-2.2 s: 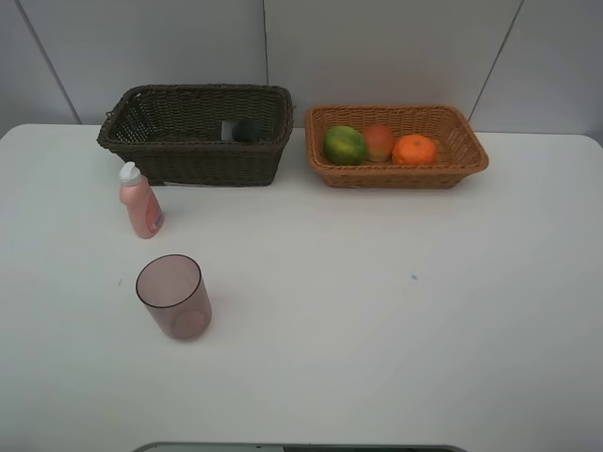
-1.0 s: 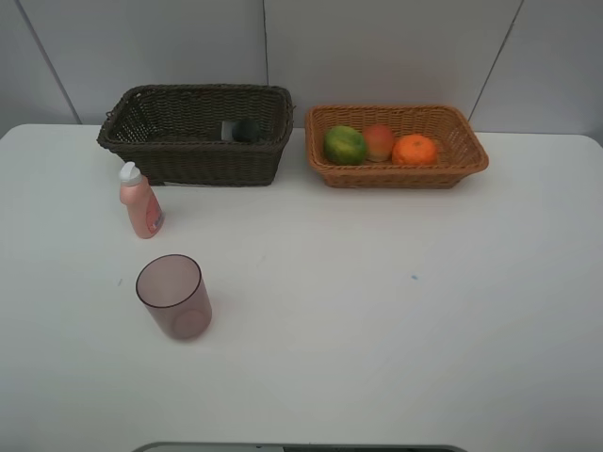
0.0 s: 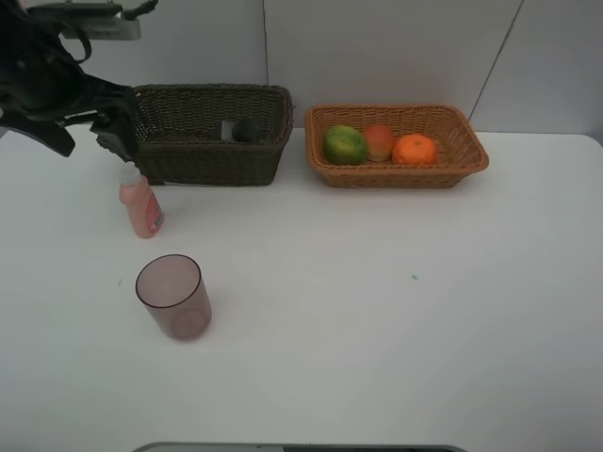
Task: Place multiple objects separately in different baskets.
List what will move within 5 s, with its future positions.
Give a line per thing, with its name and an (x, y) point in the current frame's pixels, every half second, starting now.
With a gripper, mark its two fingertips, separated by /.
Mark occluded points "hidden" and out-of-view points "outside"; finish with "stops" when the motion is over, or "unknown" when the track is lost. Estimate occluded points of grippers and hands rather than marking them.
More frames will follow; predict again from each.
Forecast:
pink bottle with white cap: (141, 202) (141, 202) (141, 202) (142, 202) (142, 202) (147, 205) (147, 205) (126, 168) (97, 102) (102, 36) (144, 47)
left gripper: (68, 155)/(130, 160) (84, 179)/(146, 184) (103, 186)/(161, 192) (115, 190)/(168, 197) (122, 192)/(171, 201) (133, 195)/(164, 201) (134, 195)/(164, 201) (111, 155)/(148, 163) (79, 85)/(122, 94) (81, 11)/(122, 20) (130, 25)/(162, 30)

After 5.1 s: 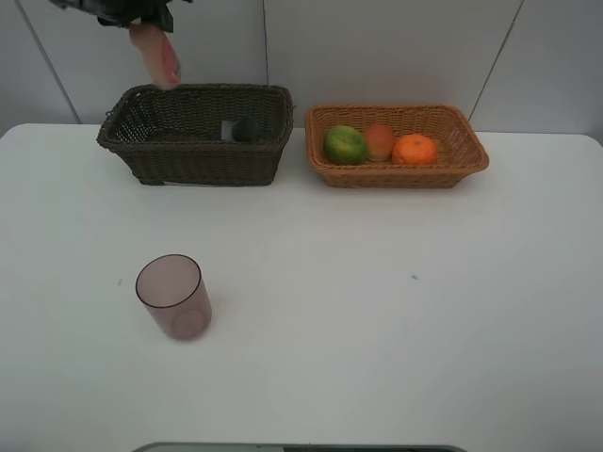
pink bottle with white cap: (154, 50) (168, 99) (176, 120) (175, 123) (169, 121) stops
left gripper: (141, 28)/(171, 32) (157, 81)/(183, 84) (155, 96)/(191, 99) (142, 82)/(191, 89) (127, 73)/(179, 87) (112, 139)/(145, 155) (127, 201)/(152, 229) (143, 245)/(163, 277) (162, 266)/(179, 293) (169, 271)/(183, 297) (174, 274)/(187, 296)

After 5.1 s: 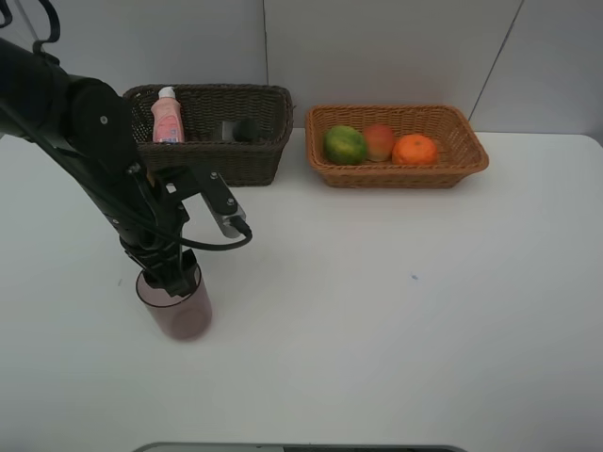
translucent mauve cup: (175, 297) (178, 282) (178, 278) (179, 244) (179, 179) (179, 114) (188, 102) (197, 114) stops
left gripper: (175, 275)/(187, 296) (174, 283)/(181, 295) (174, 280)/(181, 291) (171, 247)/(179, 258) (166, 178)/(174, 185) (160, 110)/(169, 112) (166, 93)/(175, 94) (174, 104)/(183, 105) (176, 113)/(186, 114) (152, 104)/(181, 107) (128, 95)/(177, 101)

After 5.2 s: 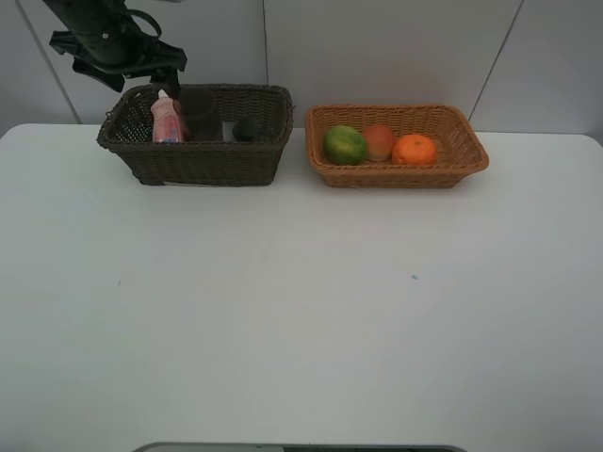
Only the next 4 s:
left gripper: (119, 91)/(175, 98) (10, 89)/(85, 94) outside outside outside outside outside outside outside

